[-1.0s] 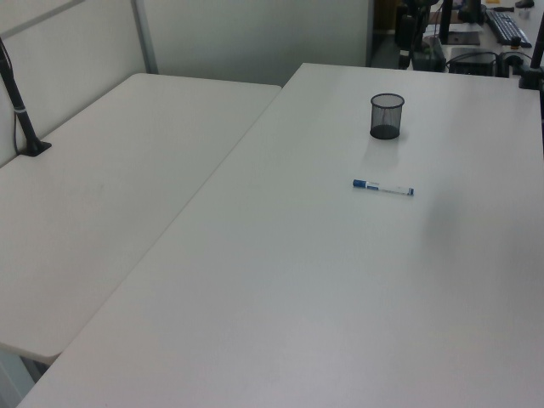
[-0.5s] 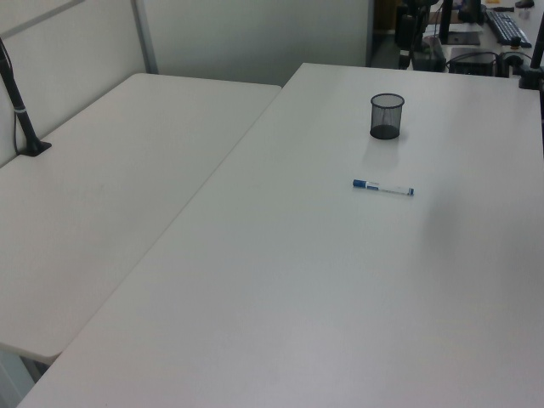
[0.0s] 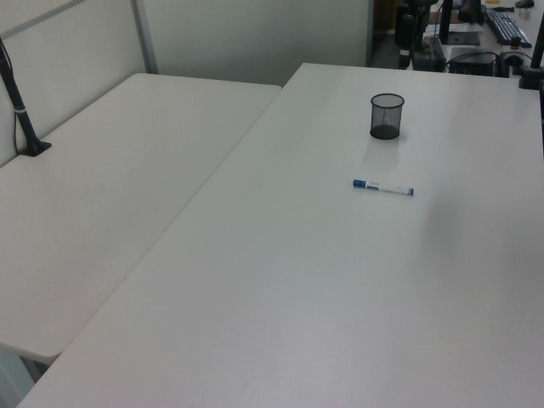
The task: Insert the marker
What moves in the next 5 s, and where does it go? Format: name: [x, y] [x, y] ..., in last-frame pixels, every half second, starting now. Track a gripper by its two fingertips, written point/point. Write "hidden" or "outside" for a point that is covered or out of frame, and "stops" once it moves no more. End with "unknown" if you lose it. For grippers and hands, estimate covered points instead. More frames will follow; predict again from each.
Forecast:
blue and white marker: [383, 188] [383, 188] [383, 188] [383, 188] [383, 187] [383, 167] [387, 98] [380, 81] [376, 78] [375, 92] [379, 95]
gripper: [415, 50]/[404, 65] [409, 65]/[410, 81] [389, 109]/[388, 127] [372, 154]/[366, 172] [367, 179]/[363, 192] [361, 170]/[360, 174] [372, 84]/[369, 87] [366, 68]/[363, 71] [364, 60]/[361, 63] [365, 84]/[362, 87] [369, 71]/[364, 76]

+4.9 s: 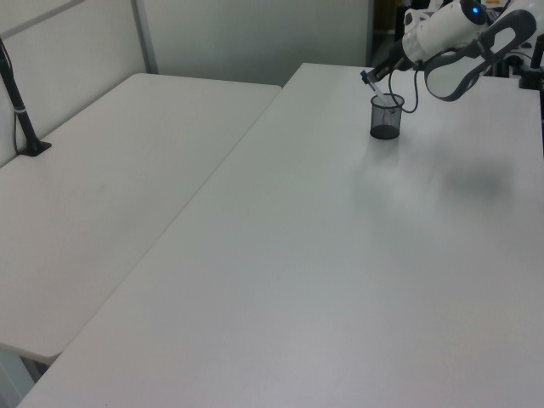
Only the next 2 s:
blue and white marker: [378, 92] [383, 110] stops
gripper: [368, 77]/[364, 80] [378, 58]/[361, 73] [393, 40]/[375, 55] [423, 31]/[405, 42] [415, 45]/[395, 55]

